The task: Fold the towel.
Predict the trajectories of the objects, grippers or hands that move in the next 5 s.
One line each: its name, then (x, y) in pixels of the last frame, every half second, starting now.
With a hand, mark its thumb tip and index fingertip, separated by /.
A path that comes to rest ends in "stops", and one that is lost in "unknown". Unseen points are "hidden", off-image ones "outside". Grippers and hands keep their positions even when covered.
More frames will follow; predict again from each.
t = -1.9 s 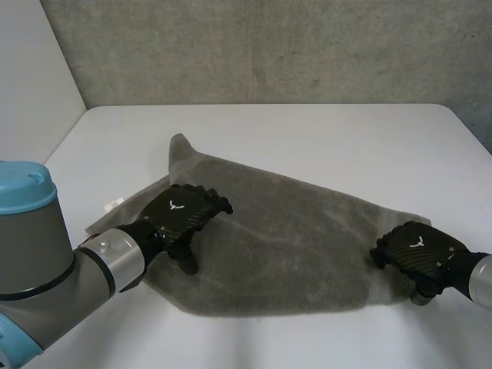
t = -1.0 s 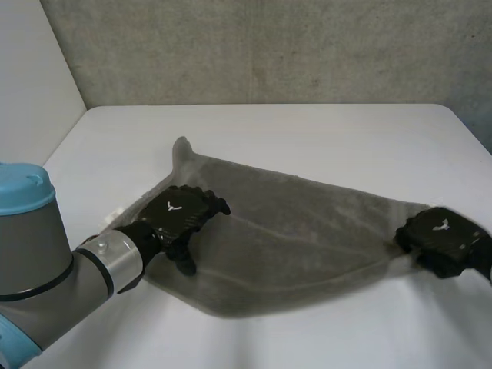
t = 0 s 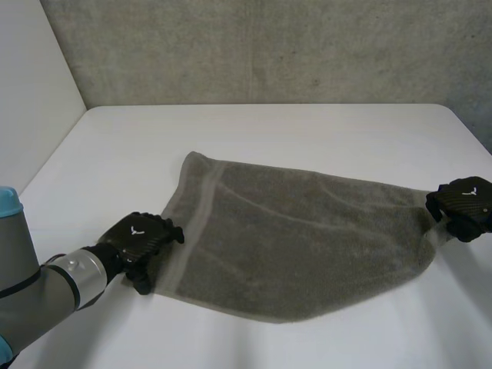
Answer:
grey towel: (284, 237) (284, 237) (284, 237) (285, 234) (287, 230) (300, 222) (302, 220) (278, 196) (280, 214) (274, 223) (272, 224)
left robot hand: (145, 291)/(182, 241) (142, 291)/(178, 241) (139, 290)/(175, 242) (142, 268)/(169, 234) (145, 246)/(163, 226) (115, 211)/(129, 194) (108, 184)/(119, 169) (131, 145)/(140, 129) (127, 165)/(139, 150) (135, 186)/(146, 170) (133, 188)/(144, 171)
right robot hand: (451, 230)/(437, 219) (448, 232)/(434, 222) (445, 234)/(430, 224) (444, 234)/(429, 224) (443, 234)/(428, 224) (463, 175)/(447, 170) (440, 146)/(425, 140) (389, 123)/(377, 111) (399, 149)/(380, 142) (392, 180)/(366, 140) (404, 218)/(377, 184)

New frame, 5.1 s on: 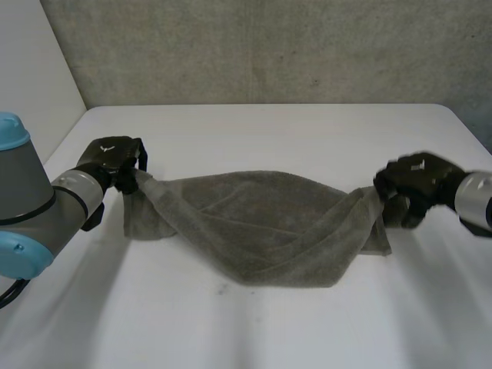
grey towel: (271, 224) (271, 222) (271, 221) (270, 221) (267, 214) (264, 207) (253, 196) (240, 185) (227, 174) (203, 176) (176, 181)
left robot hand: (132, 187)/(143, 171) (131, 187)/(143, 171) (133, 188)/(144, 171) (133, 188)/(145, 171) (116, 180)/(127, 163) (98, 172)/(109, 155) (96, 166)/(107, 150) (99, 161)/(108, 145) (101, 155)/(110, 139) (84, 143)/(94, 125) (62, 130)/(73, 108)
right robot hand: (407, 225)/(381, 195) (401, 269)/(360, 221) (390, 255)/(356, 219) (384, 245)/(354, 218) (412, 205)/(387, 187) (441, 166)/(421, 156) (425, 169)/(402, 149) (399, 183)/(369, 148) (372, 197)/(337, 146) (321, 190)/(292, 148) (264, 177)/(243, 151)

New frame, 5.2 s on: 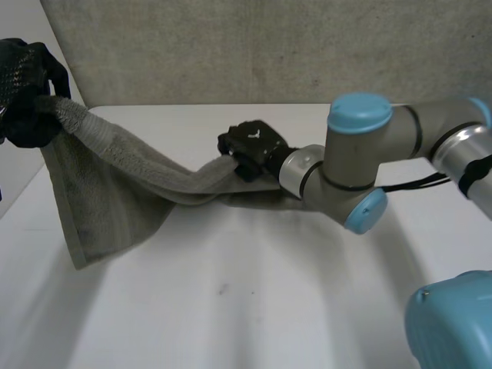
grey towel: (165, 183) (198, 193) (233, 179) (237, 124) (242, 184) (233, 184) (228, 188) (228, 189) (226, 188) (246, 183) (266, 206)
left robot hand: (54, 125)/(65, 101) (71, 140)/(78, 116) (90, 109)/(96, 88) (88, 72)/(91, 53) (98, 183)/(102, 165) (69, 158)/(76, 138) (61, 161)/(68, 144) (64, 166)/(71, 149) (65, 169)/(72, 151) (71, 189)/(80, 172) (79, 221)/(91, 204)
right robot hand: (241, 172)/(224, 152) (325, 185)/(299, 163) (344, 175)/(313, 152) (328, 101)/(303, 78) (311, 228)/(286, 208) (354, 212)/(321, 157) (369, 223)/(337, 189) (359, 219)/(340, 199) (353, 204)/(338, 190) (407, 185)/(390, 175) (454, 210)/(435, 201)

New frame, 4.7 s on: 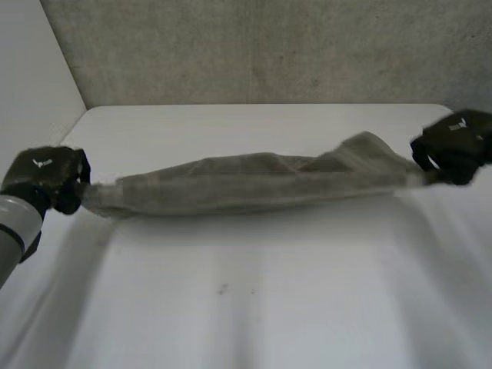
grey towel: (260, 181) (270, 224) (275, 224) (272, 210) (271, 207) (270, 208) (275, 208) (297, 211) (275, 215) (262, 219) (266, 219)
left robot hand: (75, 202)/(85, 185) (82, 234)/(95, 217) (113, 207)/(123, 191) (121, 192)/(130, 174) (120, 197)/(131, 161) (119, 206)/(132, 147) (124, 225)/(140, 160) (125, 233)/(142, 168) (125, 235)/(143, 169) (128, 236)/(146, 169) (137, 237)/(157, 169)
right robot hand: (444, 176)/(426, 168) (461, 233)/(442, 224) (420, 203)/(403, 194) (403, 179)/(391, 168) (409, 182)/(389, 154) (417, 191)/(387, 142) (424, 215)/(404, 187) (411, 168)/(395, 151) (257, 191)/(230, 165) (278, 232)/(246, 199) (360, 245)/(331, 215)

